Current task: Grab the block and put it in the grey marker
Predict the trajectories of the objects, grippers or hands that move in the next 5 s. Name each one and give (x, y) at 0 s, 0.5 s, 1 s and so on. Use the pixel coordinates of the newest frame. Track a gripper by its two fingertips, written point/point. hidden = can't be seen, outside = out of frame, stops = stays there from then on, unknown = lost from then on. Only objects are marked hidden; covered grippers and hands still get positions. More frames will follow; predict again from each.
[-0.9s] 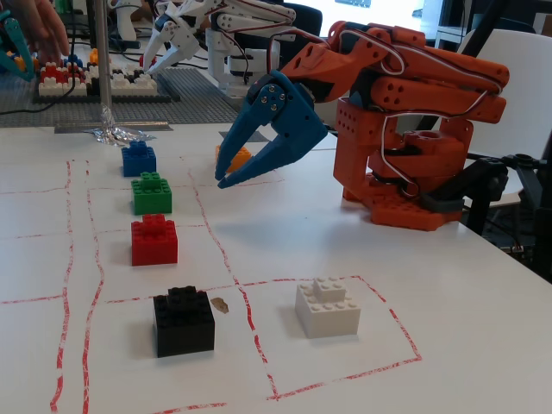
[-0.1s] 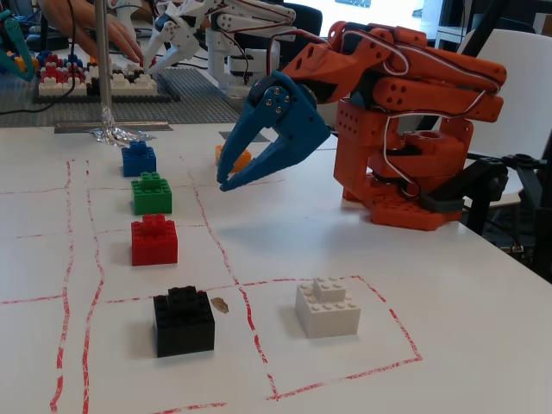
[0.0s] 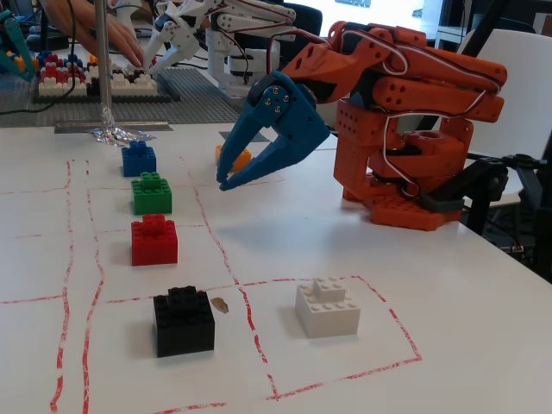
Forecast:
blue block: (139, 160) (139, 160) (139, 160) (139, 160) (139, 160) (139, 160) (139, 160) (141, 159) (145, 159) (167, 149) (213, 111)
blue gripper: (219, 181)/(221, 189) (219, 182)/(221, 190) (217, 154)/(222, 160) (191, 143)/(195, 149) (166, 133)/(170, 137) (151, 123)/(157, 135) (141, 133)/(148, 154) (144, 153)/(152, 175) (143, 160)/(151, 177) (163, 158)/(173, 168) (199, 121)/(225, 125)

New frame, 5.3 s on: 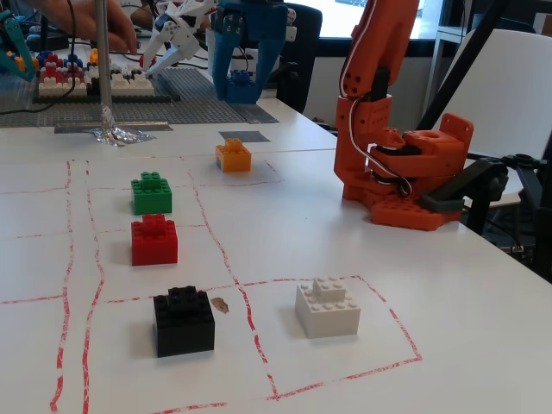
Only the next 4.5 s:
blue block: (241, 88) (250, 103) (253, 116) (249, 126) stops
blue gripper: (221, 98)/(256, 99) (234, 113)/(262, 115) (236, 126)/(265, 128) (217, 130)/(261, 137) (218, 102)/(276, 113) (228, 94)/(264, 102) (223, 114)/(227, 118) (201, 152)/(203, 161) (213, 177)/(214, 184) (222, 184)/(224, 192)

